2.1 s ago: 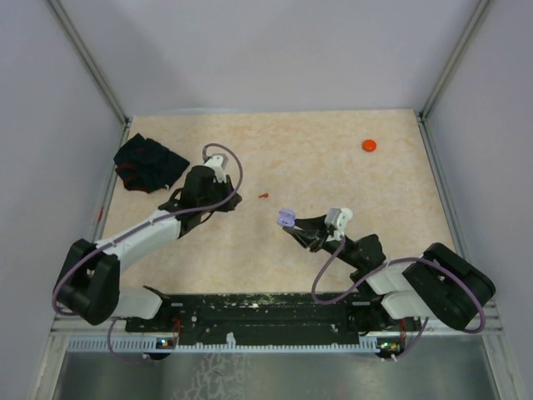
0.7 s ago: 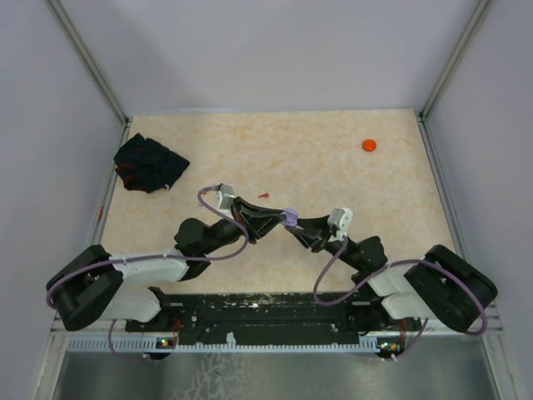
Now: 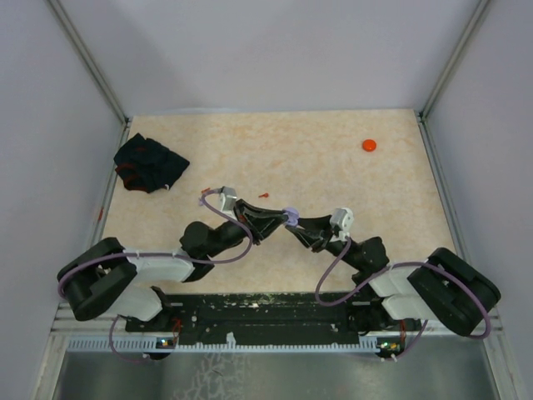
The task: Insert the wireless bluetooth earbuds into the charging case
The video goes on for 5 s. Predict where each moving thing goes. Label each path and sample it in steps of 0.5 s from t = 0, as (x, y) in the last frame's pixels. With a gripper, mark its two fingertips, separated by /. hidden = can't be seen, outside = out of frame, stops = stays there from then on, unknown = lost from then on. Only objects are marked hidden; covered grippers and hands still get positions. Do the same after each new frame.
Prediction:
robot's left gripper: (287, 214)/(287, 215) (287, 214)/(288, 215) (287, 215)/(287, 216) (284, 215)/(285, 216) (289, 217)/(290, 219) (288, 217)/(289, 219) (284, 218)/(288, 223) (276, 216)/(284, 223) (245, 209)/(262, 212) (189, 211)/(206, 207) (192, 200)/(202, 198)

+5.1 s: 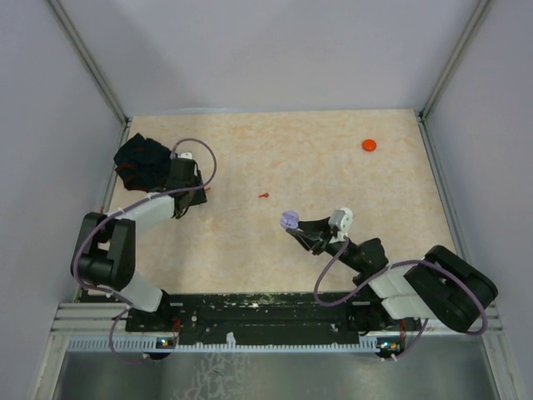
robot's left gripper: (193, 198)/(203, 196) (195, 200)/(203, 199) (204, 202)/(207, 202) (239, 218)/(240, 218) (240, 219)/(247, 223) (227, 221)/(236, 224) (215, 223)/(226, 227) (214, 219)/(227, 222) (222, 223)/(234, 224) (228, 222)/(236, 222) (231, 221)/(237, 221)

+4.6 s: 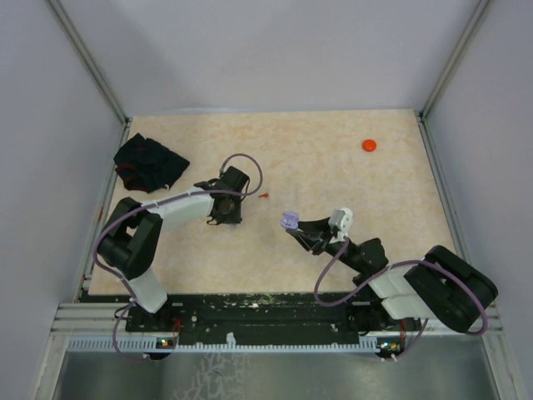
robot's left gripper: (229, 222)/(236, 222) (231, 221)/(236, 221) (232, 222)/(235, 222) (239, 210)/(242, 211) (262, 204)/(265, 206) (282, 203)/(284, 205) (295, 209)/(298, 212) (296, 212)/(298, 214) (296, 212)/(298, 215) (295, 216)/(297, 218) (292, 212)/(301, 223)

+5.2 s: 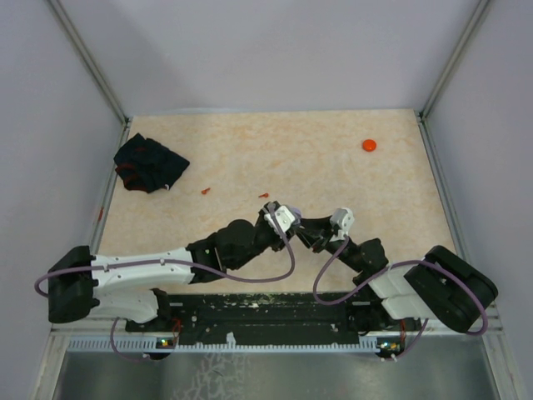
purple charging case: (293, 217) (291, 219) (290, 222) (290, 224) (290, 225) (288, 223) (298, 225) (319, 231) (346, 234) (349, 235) (351, 237)
robot's left gripper: (290, 211)/(300, 224) (275, 191)/(290, 207) (279, 197)/(294, 213) (289, 214)/(299, 227) (292, 217)/(298, 228) (274, 203)/(284, 215) (230, 180)/(251, 192) (198, 177)/(224, 189) (181, 179)/(209, 188) (174, 178)/(203, 186) (171, 177)/(200, 185)
robot's right gripper: (290, 222)/(293, 218) (289, 224)/(292, 219) (287, 228)/(290, 223) (287, 228)/(290, 223) (287, 228)/(290, 223) (285, 226)/(288, 221) (292, 223)/(295, 220) (318, 236)/(322, 236) (344, 239)/(348, 241) (344, 232)/(356, 240) (353, 212)/(377, 225)

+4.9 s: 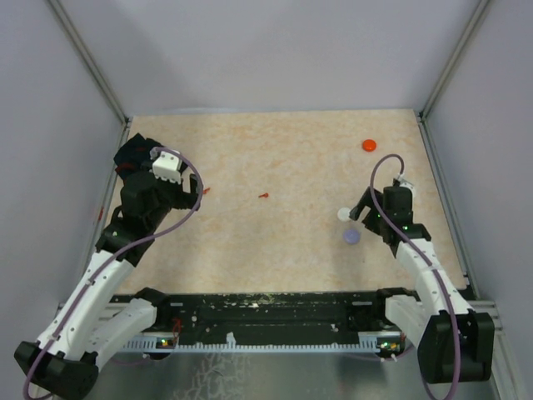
orange charging case: (369, 145) (369, 145) (369, 145) (369, 145) (369, 145) (369, 145) (355, 154) hidden (277, 189) hidden hidden
robot's left gripper: (171, 177)/(200, 185) (171, 178)/(200, 185) (172, 179)/(201, 186) (174, 179)/(203, 187) (175, 180)/(203, 187) (176, 180)/(204, 187) (179, 180)/(207, 188) (190, 182)/(215, 191) (209, 186)/(229, 196) (231, 194)/(241, 204) (244, 205)/(248, 210)
robot's right gripper: (352, 213)/(376, 226) (363, 167)/(387, 178) (369, 146)/(389, 152) (362, 145)/(380, 150) (363, 147)/(378, 150) (365, 144)/(378, 148) (355, 150)/(367, 152) (321, 166)/(334, 163) (284, 187)/(294, 176) (263, 210)/(265, 194) (254, 219)/(253, 202)

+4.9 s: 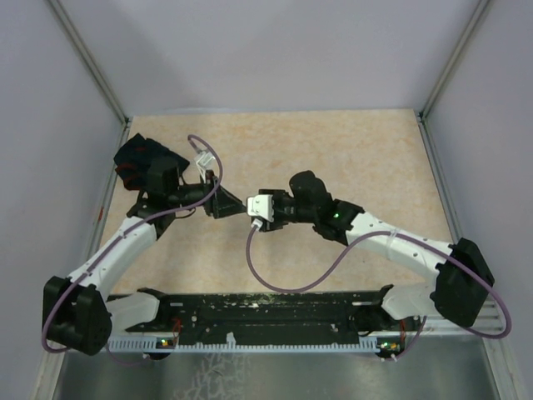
orange charging case: hidden hidden hidden (252, 206) (249, 203) (254, 198) (257, 200) (258, 203) (259, 205) (260, 209) (261, 215)
robot's left gripper: (243, 203)/(247, 209) (250, 211)/(253, 215) (254, 215)/(254, 215) (248, 211)/(249, 212) (243, 204)/(244, 206) (250, 200)/(251, 202) (255, 202)/(255, 205) (256, 206)/(256, 209) (258, 208)/(258, 211) (255, 200)/(257, 219) (254, 200)/(258, 222)
robot's right gripper: (255, 219)/(254, 201) (251, 221)/(250, 204) (252, 223)/(250, 201) (257, 222)/(261, 188) (261, 226)/(268, 200) (261, 217)/(266, 197) (259, 213)/(261, 199) (260, 212)/(261, 202) (260, 212)/(260, 206) (262, 214)/(262, 208) (264, 220)/(264, 213)

